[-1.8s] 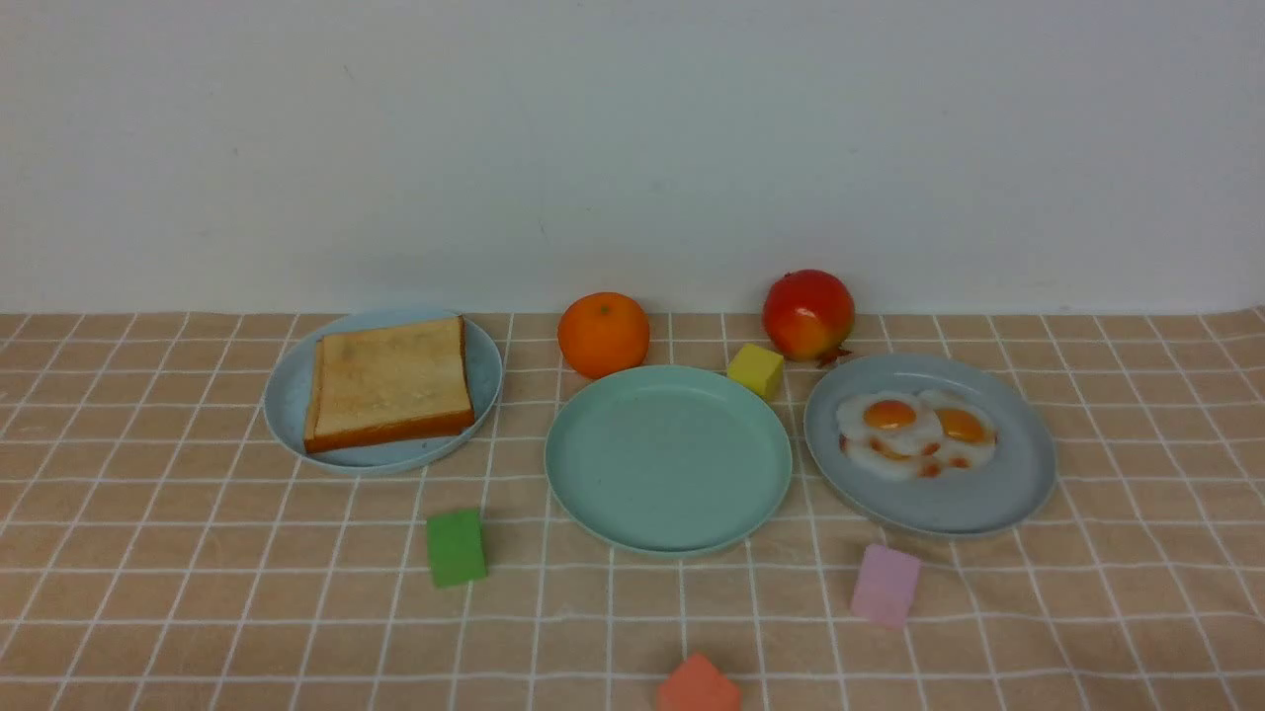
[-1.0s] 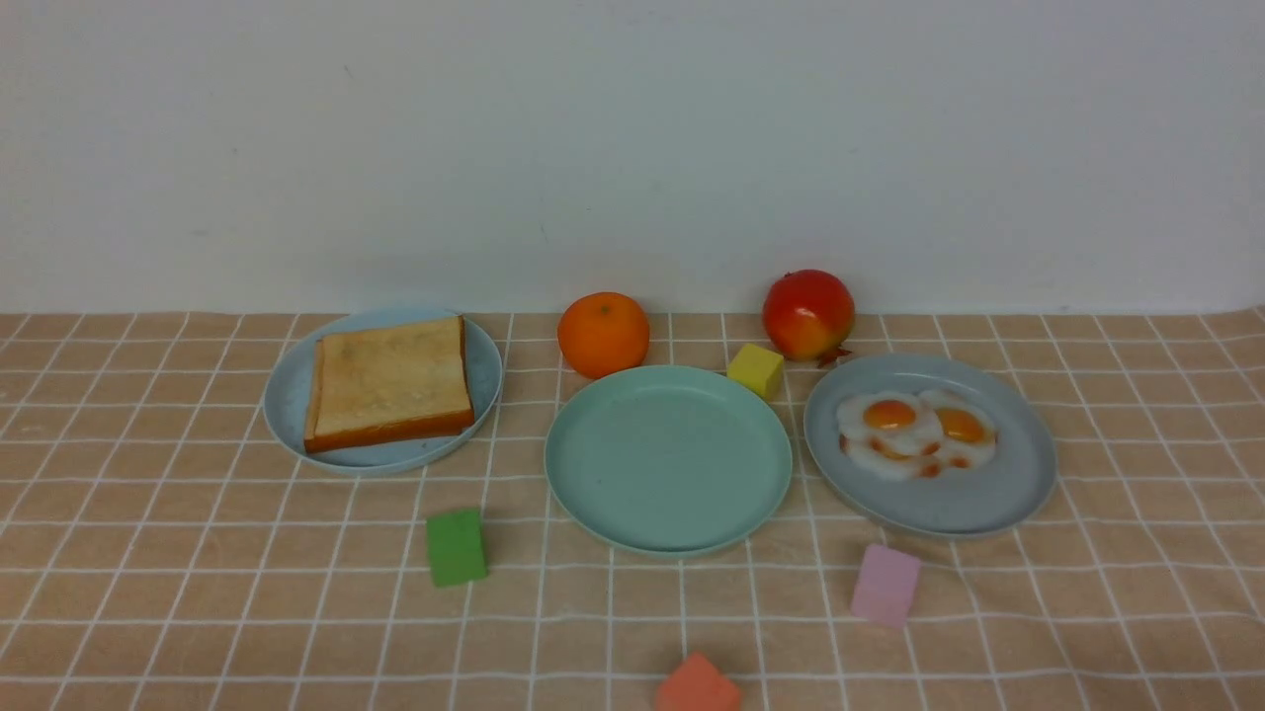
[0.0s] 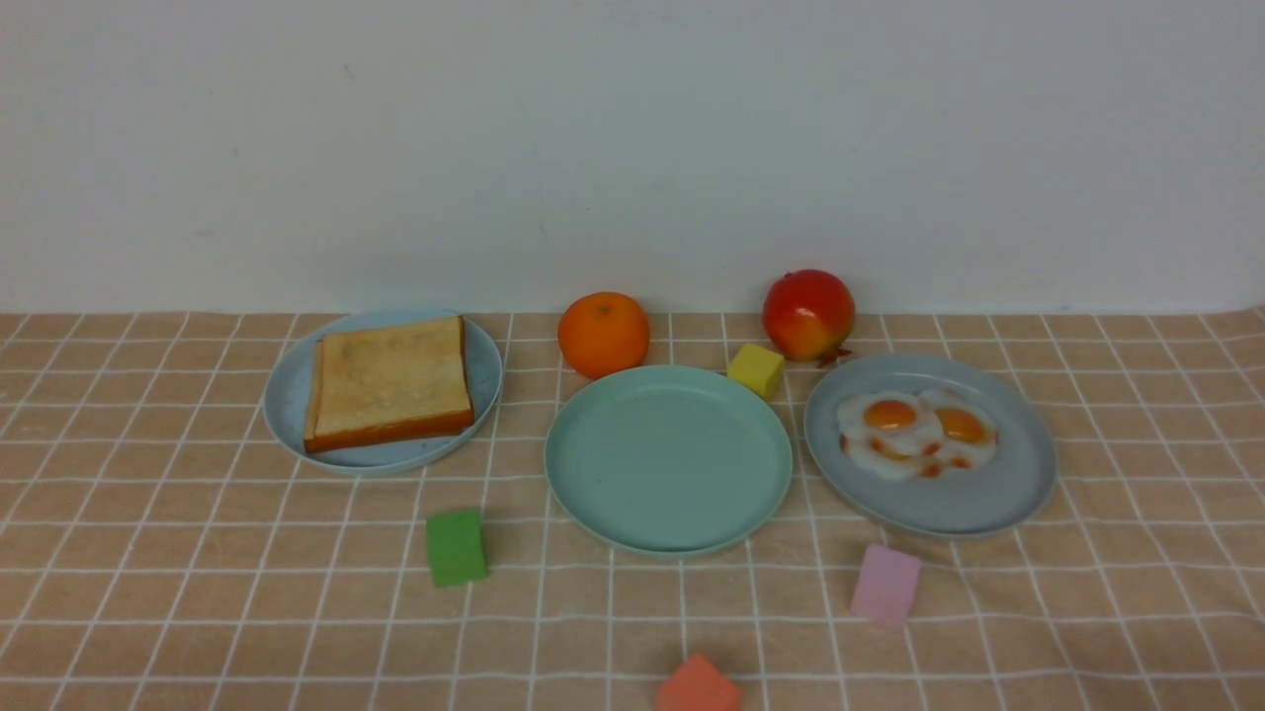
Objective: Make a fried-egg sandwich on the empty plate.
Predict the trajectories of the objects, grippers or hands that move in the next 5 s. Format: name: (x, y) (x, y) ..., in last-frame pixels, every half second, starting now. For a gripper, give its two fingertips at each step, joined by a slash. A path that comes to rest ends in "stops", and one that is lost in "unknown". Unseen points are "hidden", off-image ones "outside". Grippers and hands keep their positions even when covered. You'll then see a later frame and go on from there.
toast slice: (389, 381) (389, 381) (389, 381) (389, 381) (389, 381) (389, 381) (389, 381) (389, 381) (393, 336) (453, 282) (674, 423)
robot's left gripper: outside outside outside outside (192, 394)/(229, 366) (279, 366)/(314, 348) (294, 399)/(335, 383) (311, 401)/(348, 384) (336, 397)/(338, 396) (380, 263)/(381, 263) (627, 426)/(628, 426)
robot's right gripper: outside outside outside outside (1041, 422)/(1084, 429) (965, 536)/(1006, 532) (969, 546)/(1009, 541) (977, 569)/(1018, 563) (980, 575)/(1021, 569) (980, 571)/(1021, 564) (988, 587)/(1028, 580)

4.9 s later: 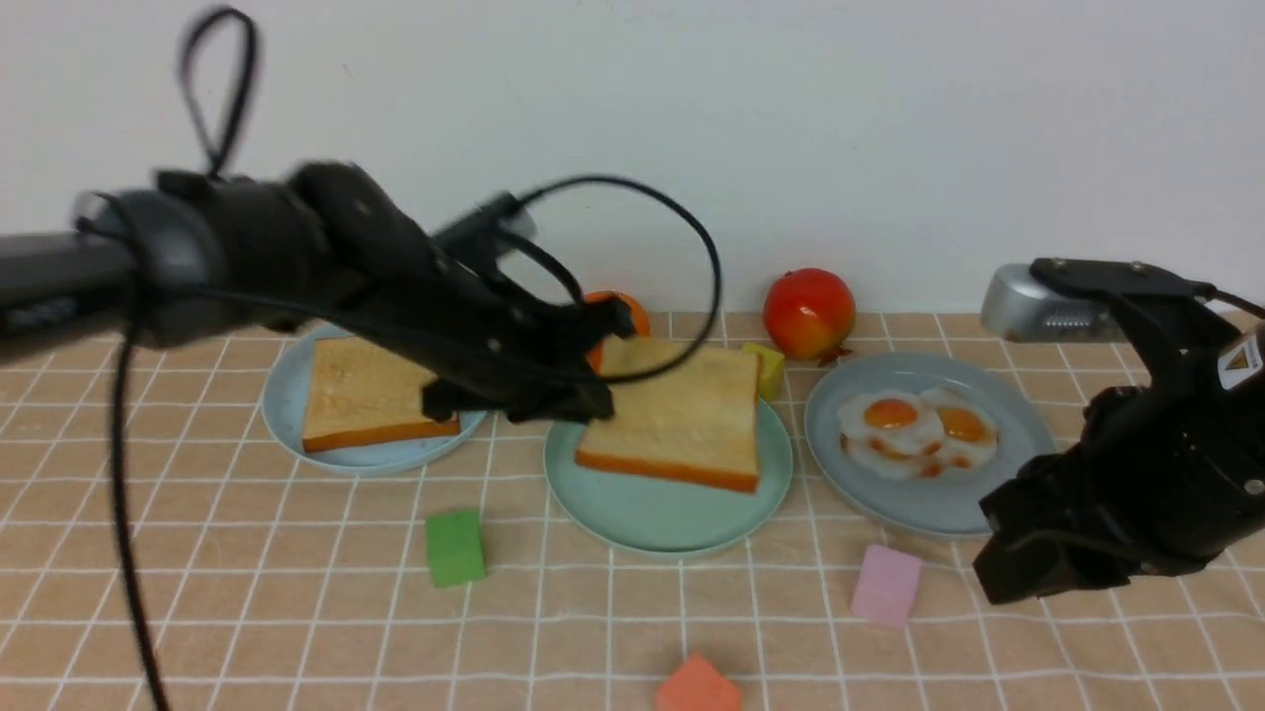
toast slice: (672, 415) (682, 458) (685, 475) stops
fried egg: (888, 421) (888, 421) (888, 421) (888, 421) (888, 421) (888, 421) (885, 420) (873, 417) (863, 414) stops
fried egg: (955, 429) (955, 429) (955, 429) (955, 429) (955, 429) (955, 429) (952, 428) (940, 423) stops
robot's left gripper: (605, 405)/(607, 405) (628, 446)/(635, 443) (562, 447)/(614, 432) (565, 330)/(596, 329) (486, 407)/(507, 415) (477, 366)/(500, 374) (475, 367)/(501, 376) (463, 371)/(490, 382) stops
robot's right gripper: (985, 581)/(1025, 574) (991, 595)/(1032, 588) (996, 595)/(1037, 587) (1056, 437)/(1103, 439) (1025, 399)/(1063, 426) (933, 384)/(968, 437) (929, 402)/(951, 449) (914, 411)/(929, 460) (906, 440)/(909, 450) (917, 429)/(917, 429) (905, 398)/(912, 412)

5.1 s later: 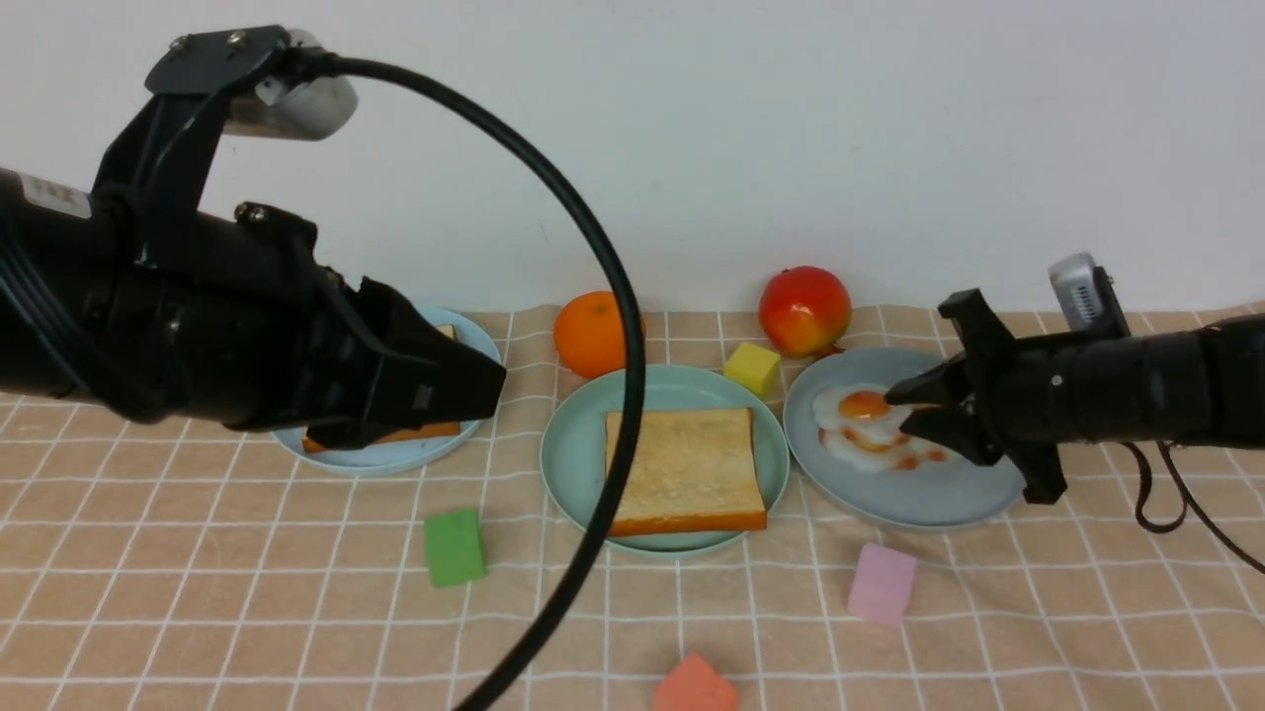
fried egg: (862, 413) (862, 413) (862, 413) (862, 413) (862, 413) (862, 413) (860, 408) (858, 403) (862, 369) (666, 367) (684, 444)
robot's left gripper: (455, 374)/(490, 387) (455, 378)/(490, 392) (454, 380)/(491, 395) (452, 384)/(490, 400) (452, 384)/(490, 400) (452, 390)/(489, 406) (451, 390)/(489, 406) (451, 390)/(489, 406) (439, 415)/(477, 432) (353, 433)/(395, 447) (352, 432)/(394, 446)
robot's right gripper: (892, 394)/(906, 423) (892, 382)/(911, 438) (879, 412)/(894, 461) (878, 417)/(892, 466) (871, 419)/(884, 469) (878, 415)/(890, 466) (884, 397)/(896, 446) (896, 417)/(899, 425) (899, 364)/(903, 371) (724, 360)/(728, 366) (720, 443)/(738, 461)

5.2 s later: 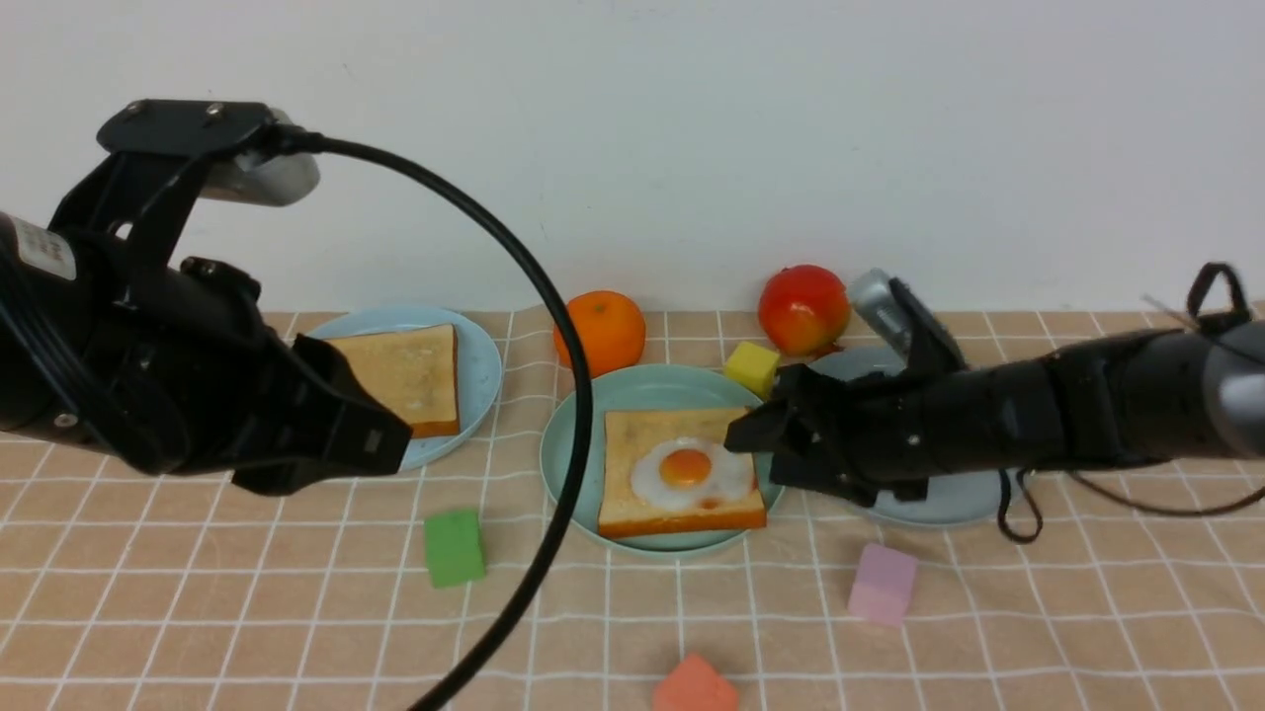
toast slice: (383, 391) (383, 391) (383, 391) (383, 391) (383, 391) (377, 391) (385, 379) (481, 342) (647, 432) (682, 450) (682, 452)
robot's left gripper: (352, 432)/(394, 446) (377, 424)/(419, 432) (290, 402)/(329, 389) (266, 398)/(338, 361) (287, 389)/(357, 363) (301, 416)/(367, 396) (325, 378)/(328, 377) (498, 378)/(500, 377) (612, 461)/(614, 459) (597, 467)/(635, 450) (562, 384)/(639, 393)
robot's right gripper: (728, 435)/(769, 466) (814, 116)/(878, 112) (798, 404)/(856, 342) (909, 457)/(909, 457) (934, 484)/(934, 484) (933, 485)/(934, 484) (932, 486)/(934, 484) (954, 471)/(958, 468) (963, 489)/(969, 484) (970, 503)/(978, 495) (1193, 363)/(1209, 356)

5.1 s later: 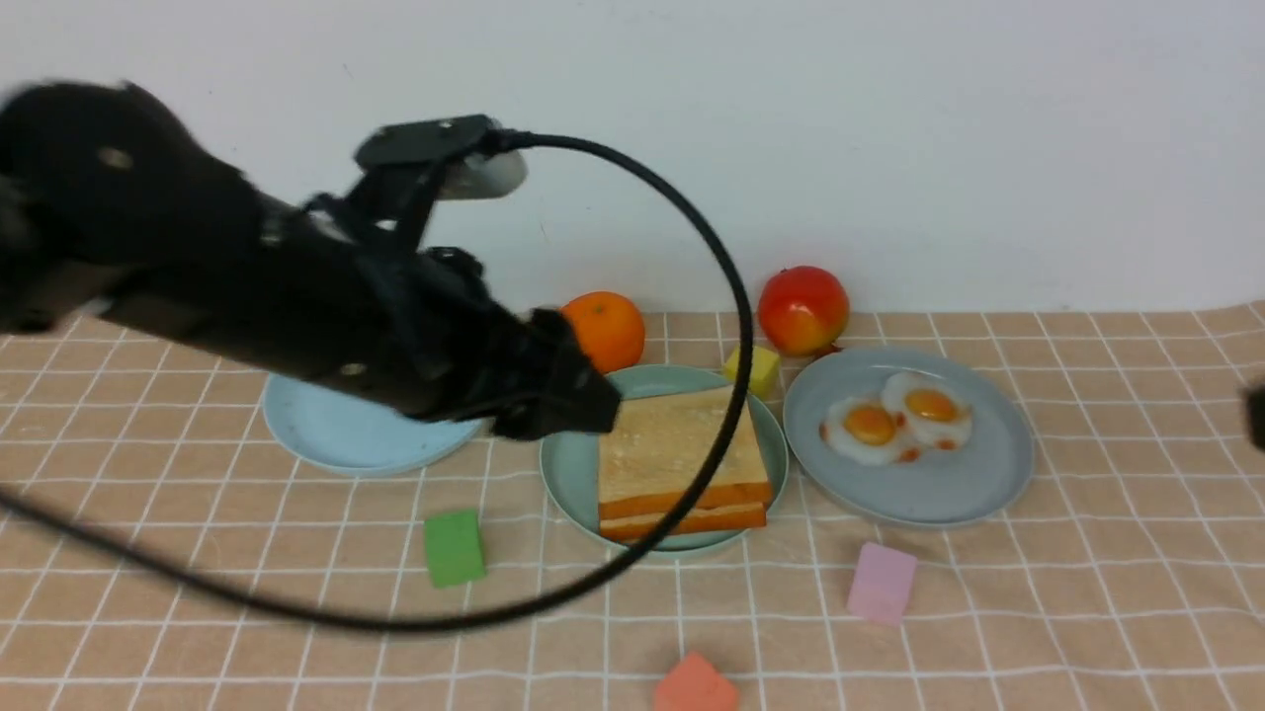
robot's left gripper: (538, 397)/(607, 413) (362, 706)/(362, 706) outside outside outside outside stops
robot's right gripper: (1262, 414)/outside outside outside outside stops

